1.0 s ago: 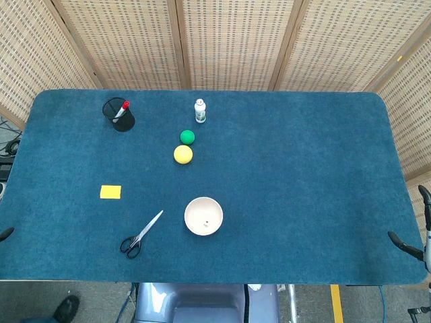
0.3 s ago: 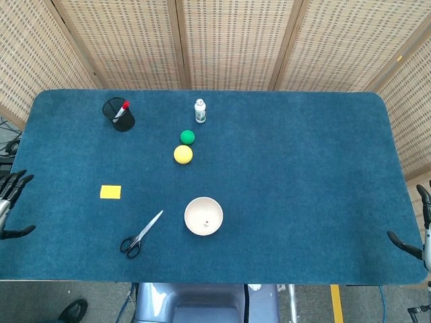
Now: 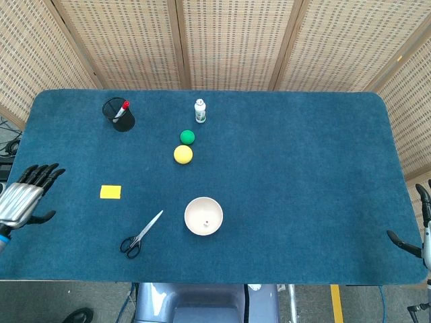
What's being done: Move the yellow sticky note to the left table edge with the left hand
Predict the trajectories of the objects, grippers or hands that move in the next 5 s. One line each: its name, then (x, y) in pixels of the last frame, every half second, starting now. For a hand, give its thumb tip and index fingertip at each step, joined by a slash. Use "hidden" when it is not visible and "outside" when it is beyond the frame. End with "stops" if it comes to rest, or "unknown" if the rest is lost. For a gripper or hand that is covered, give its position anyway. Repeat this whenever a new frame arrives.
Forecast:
left robot hand: (55, 212)/(65, 170) (94, 196)/(104, 178) (112, 196)/(121, 180) (113, 197)/(121, 184) (112, 199)/(120, 186) (108, 199)/(116, 185) (110, 193)/(115, 185) (114, 191)/(118, 185) stops

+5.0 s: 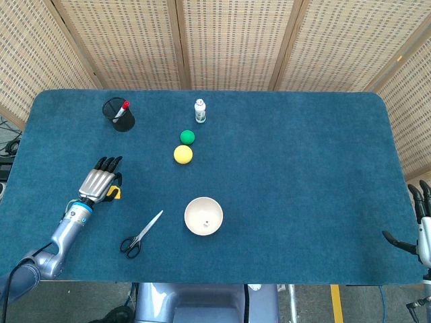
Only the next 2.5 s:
yellow sticky note: (110, 192) (110, 192) (110, 192) (102, 191) (84, 191) (85, 194)
left robot hand: (117, 190)/(119, 185) (116, 189)/(117, 187) (116, 189)/(117, 187) (104, 188)/(105, 185) (76, 188)/(76, 176) (71, 190)/(69, 143)

